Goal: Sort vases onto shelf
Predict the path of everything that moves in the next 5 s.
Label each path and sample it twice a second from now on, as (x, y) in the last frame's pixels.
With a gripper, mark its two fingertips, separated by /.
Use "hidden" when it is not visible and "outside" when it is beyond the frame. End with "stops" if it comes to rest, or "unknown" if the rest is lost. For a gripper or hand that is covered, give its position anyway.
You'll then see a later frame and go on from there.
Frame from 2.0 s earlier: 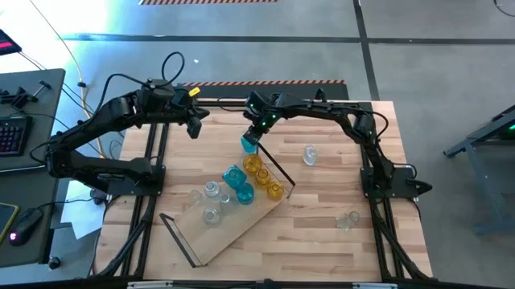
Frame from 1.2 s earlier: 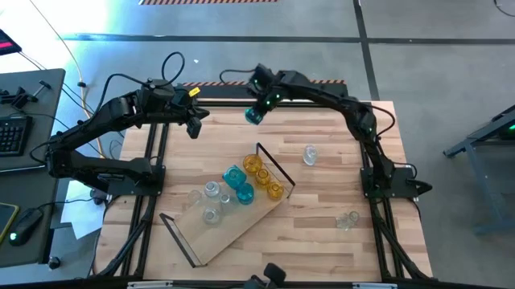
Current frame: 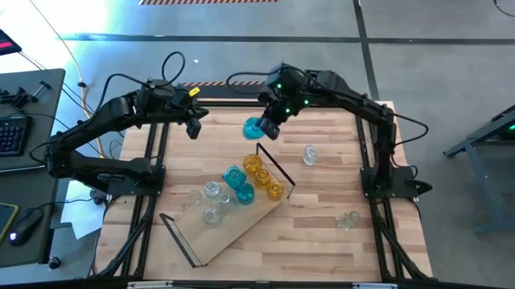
teal glass vase: (255, 128) (250, 161) (252, 181) (254, 201) (256, 216) (256, 213) (255, 212) stops
robot's left gripper: (209, 112)/(209, 112) (208, 112)/(208, 112) (206, 122)/(206, 122) (208, 127)/(208, 127) (209, 131)/(209, 131) stops
robot's right gripper: (257, 124)/(257, 124) (253, 156)/(253, 156) (254, 183)/(254, 183) (259, 214)/(259, 214) (258, 216)/(258, 216) (258, 207)/(258, 207) (258, 207)/(258, 207) (258, 206)/(258, 206) (257, 205)/(257, 204) stops

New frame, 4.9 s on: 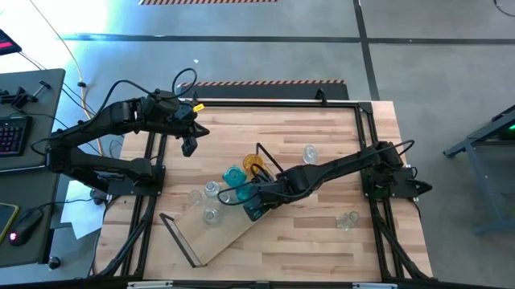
robot's left gripper: (209, 132)/(209, 132) (210, 135)/(210, 135) (210, 138)/(210, 138) (221, 166)/(221, 166) (246, 187)/(246, 187) (267, 184)/(267, 184) (261, 161)/(261, 161) (246, 159)/(246, 159) (243, 148)/(243, 148) (246, 151)/(246, 151) (246, 151)/(246, 151)
robot's right gripper: (255, 205)/(258, 202) (264, 180)/(267, 178) (309, 155)/(313, 152) (325, 126)/(328, 124) (321, 102)/(324, 100) (324, 108)/(326, 106) (318, 116)/(321, 115) (319, 140)/(321, 138) (332, 150)/(334, 149) (317, 152)/(319, 151) (312, 149)/(314, 147)

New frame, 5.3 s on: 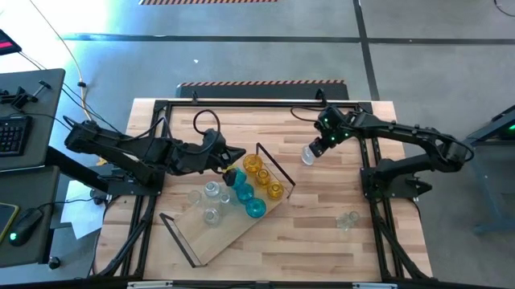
clear glass vase: (309, 155) (308, 157) (306, 160) (305, 163) (307, 164) (302, 173) (260, 214) (236, 239) (238, 237) (240, 235) hidden
robot's left gripper: (246, 151)/(246, 151) (247, 153)/(247, 153) (247, 156)/(247, 156) (247, 156)/(247, 156) (241, 155)/(241, 155) (218, 145)/(218, 145) (211, 155)/(211, 155) (203, 162)/(203, 162) (203, 173)/(203, 173) (203, 175)/(203, 175) (203, 170)/(203, 170)
robot's right gripper: (312, 147)/(315, 145) (310, 149)/(314, 146) (307, 153)/(312, 150) (312, 158)/(313, 157) (317, 158)/(317, 158) (316, 159)/(316, 159) (275, 207)/(275, 207) (243, 233)/(243, 233) (240, 229)/(240, 229) (239, 225)/(239, 225) (240, 217)/(240, 217)

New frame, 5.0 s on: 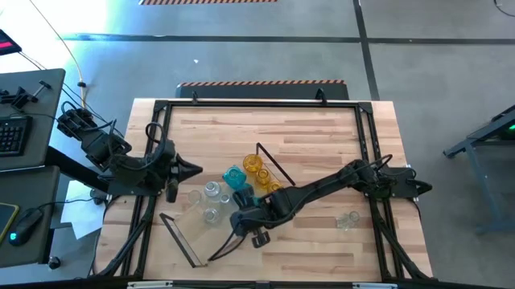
robot's left gripper: (203, 170)/(203, 170) (206, 165)/(206, 165) (213, 170)/(213, 170) stops

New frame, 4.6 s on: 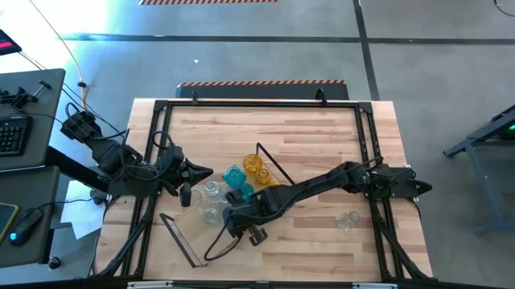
robot's right gripper: (235, 220)/(235, 220) (235, 218)/(235, 218) (237, 219)/(237, 219) (234, 226)/(234, 226) (232, 227)/(232, 227) (231, 220)/(231, 220) (235, 222)/(235, 222) (236, 225)/(236, 225) (233, 224)/(233, 224) (233, 226)/(233, 226) (230, 229)/(230, 229)

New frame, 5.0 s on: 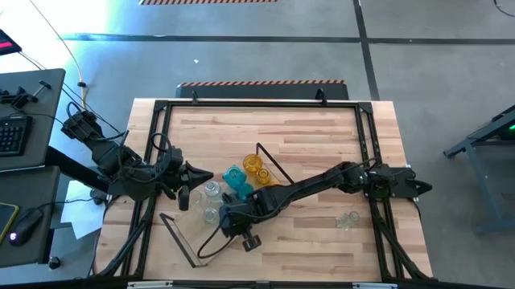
robot's left gripper: (214, 175)/(214, 175) (214, 177)/(214, 177) (214, 177)/(214, 177) (214, 177)/(214, 177) (214, 177)/(214, 177) (214, 177)/(214, 177) (214, 177)/(214, 177) (214, 177)/(214, 177) (213, 177)/(213, 177) (212, 171)/(212, 171) (204, 168)/(204, 168)
robot's right gripper: (230, 229)/(230, 229) (229, 231)/(229, 231) (230, 228)/(230, 228) (232, 229)/(232, 229) (227, 232)/(227, 232) (225, 227)/(225, 227) (229, 218)/(229, 218) (246, 219)/(246, 219) (245, 226)/(245, 226) (256, 235)/(256, 235) (240, 232)/(240, 232)

